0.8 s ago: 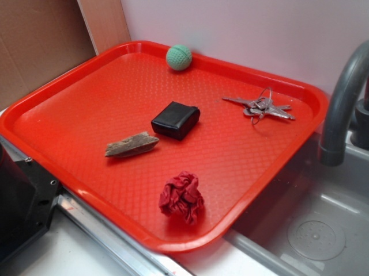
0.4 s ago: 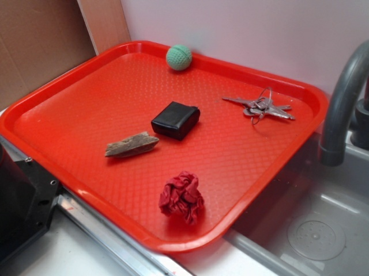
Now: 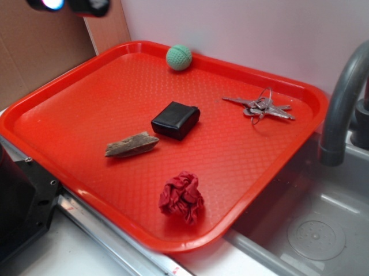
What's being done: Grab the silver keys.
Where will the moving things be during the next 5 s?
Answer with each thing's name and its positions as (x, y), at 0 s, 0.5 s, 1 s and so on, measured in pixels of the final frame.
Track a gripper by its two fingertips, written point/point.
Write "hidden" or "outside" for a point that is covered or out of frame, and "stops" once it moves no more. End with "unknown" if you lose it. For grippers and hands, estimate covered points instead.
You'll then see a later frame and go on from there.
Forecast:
silver keys: (261, 108) (261, 108) (261, 108) (261, 108) (261, 108) (261, 108) (261, 108) (260, 108) (229, 99) hidden hidden
robot's right gripper: (70, 11)/(105, 15) (153, 54)/(194, 53) (199, 76)/(240, 78) (200, 75)/(241, 78) (246, 87)/(292, 93) (254, 101)/(300, 112) (259, 107)/(297, 118) (256, 111)/(271, 115) (234, 93)/(245, 96) (195, 8)/(206, 11) outside

